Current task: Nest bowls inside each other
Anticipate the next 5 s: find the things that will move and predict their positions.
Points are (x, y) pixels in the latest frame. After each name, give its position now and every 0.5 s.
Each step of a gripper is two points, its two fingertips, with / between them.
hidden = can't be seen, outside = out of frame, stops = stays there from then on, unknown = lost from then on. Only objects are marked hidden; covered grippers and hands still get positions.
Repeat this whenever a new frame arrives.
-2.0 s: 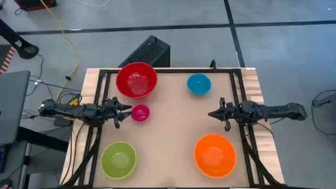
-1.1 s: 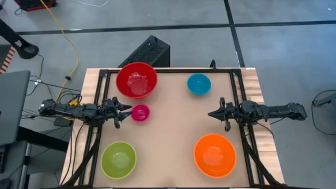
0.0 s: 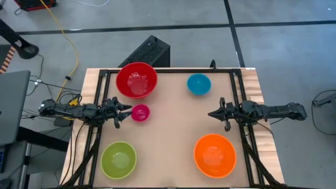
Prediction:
orange bowl: (215, 155) (215, 155) (215, 155) (215, 155) (215, 155) (215, 155) (215, 155) (213, 154) (197, 141) (158, 102) (132, 76)
robot's left gripper: (132, 107)/(132, 112) (132, 106)/(132, 110) (131, 104)/(131, 105) (124, 97)/(125, 101) (122, 92)/(126, 97) (123, 93)/(127, 98) (123, 93)/(127, 98) (123, 93)/(127, 98) (122, 94)/(126, 98) (122, 94)/(126, 99) (115, 87)/(120, 90)
robot's right gripper: (208, 115)/(208, 115) (208, 115)/(208, 114) (209, 110)/(209, 110) (206, 114)/(206, 114) (213, 129)/(213, 128) (218, 139)/(220, 134) (216, 140)/(217, 132) (214, 137)/(214, 136) (199, 126)/(199, 125) (163, 89)/(163, 89) (145, 67)/(145, 67)

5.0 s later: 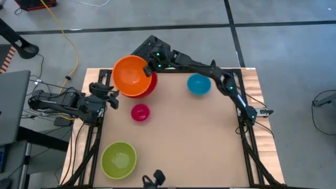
orange bowl: (132, 76) (133, 78) (136, 80) stops
green bowl: (119, 160) (119, 160) (119, 160) (119, 160) (119, 160) (119, 160) (119, 160) (119, 160) (119, 160) (122, 152) (131, 133)
robot's left gripper: (115, 87)/(120, 90) (111, 85)/(116, 88) (111, 86)/(117, 89) (112, 87)/(117, 90) (113, 88)/(117, 91) (129, 109)/(131, 113) (125, 126)/(123, 133) (126, 143)/(124, 149) (128, 140)/(126, 146) (126, 141)/(125, 144) (128, 142)/(128, 142)
robot's right gripper: (145, 67)/(145, 67) (145, 71)/(146, 71) (146, 71)/(148, 70) (146, 69)/(150, 67) (145, 72)/(150, 69) (148, 75)/(152, 71) (163, 101)/(165, 95) (180, 126)/(178, 117) (182, 129)/(180, 119) (179, 126)/(178, 116) (178, 124)/(177, 115)

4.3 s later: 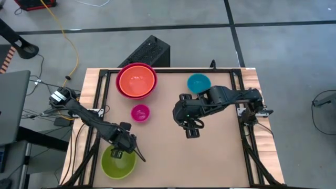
green bowl: (119, 160) (128, 140) (137, 121) (145, 104) (152, 99) (154, 93) (147, 75) (142, 75) (137, 76) (137, 77) (136, 78)
robot's left gripper: (126, 140)/(125, 146) (124, 146)/(124, 146) (133, 121)/(133, 121) (134, 96)/(134, 96) (140, 94)/(141, 94) (135, 90)/(139, 93) (133, 119)/(134, 124) (134, 120)/(134, 120) stops
robot's right gripper: (180, 126)/(178, 116) (178, 124)/(177, 115) (177, 123)/(177, 114) (161, 99)/(166, 93) (162, 93)/(165, 90) (166, 86)/(166, 86) (159, 65)/(159, 65) (146, 67)/(147, 67) (147, 73)/(147, 73) stops

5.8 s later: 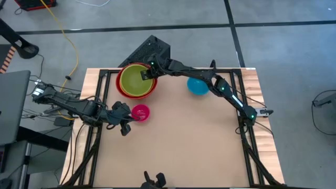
blue bowl: (199, 84) (199, 84) (199, 84) (199, 84) (199, 84) (199, 84) (198, 85) (197, 85) (189, 83) (172, 76) (148, 69)
robot's left gripper: (134, 119)/(134, 119) (134, 120)/(134, 120) (134, 120)/(134, 120) (134, 120)/(134, 121) (137, 118)/(137, 118) (133, 102)/(133, 102) (111, 83)/(111, 83) (112, 87)/(112, 87) (113, 88)/(113, 88) stops
robot's right gripper: (145, 76)/(147, 75) (144, 75)/(148, 75) (144, 72)/(149, 71) (146, 75)/(151, 73) (178, 83)/(181, 80) (199, 82)/(204, 80) (205, 83)/(210, 82) (204, 84)/(207, 84) (201, 83)/(201, 83) (180, 72)/(181, 72) (157, 65)/(158, 65)

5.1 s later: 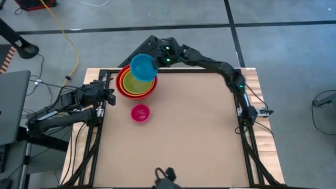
blue bowl: (144, 68) (139, 76) (138, 80) (138, 80) (139, 80) stops
robot's left gripper: (114, 90)/(114, 90) (114, 90)/(114, 90) (114, 90)/(114, 90) (114, 90)/(114, 90) (114, 90)/(114, 90) (115, 90)/(115, 90) (115, 90)/(115, 90) (115, 90)/(115, 90) (115, 91)/(115, 91) (118, 93)/(118, 93) (121, 97)/(121, 97)
robot's right gripper: (153, 64)/(153, 64) (147, 71)/(147, 71) (145, 77)/(145, 77) (147, 75)/(147, 75) (146, 76)/(148, 75) (146, 76)/(148, 75) (147, 77)/(149, 76) (145, 77)/(150, 76) (148, 75)/(153, 73) (149, 107)/(152, 102) (145, 110)/(150, 107)

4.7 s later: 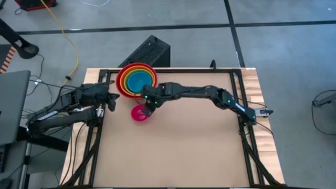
small pink bowl: (140, 113) (140, 113) (140, 116) (139, 121) (135, 105) (137, 82) (136, 77) (139, 77) (140, 80) stops
robot's right gripper: (147, 108)/(152, 104) (146, 112)/(150, 109) (145, 114)/(147, 112) (143, 117)/(143, 117) (139, 101)/(139, 101) (141, 78)/(141, 78) (141, 73)/(141, 73) (144, 73)/(144, 73) (145, 75)/(145, 75) (145, 77)/(146, 77) (144, 78)/(146, 77)

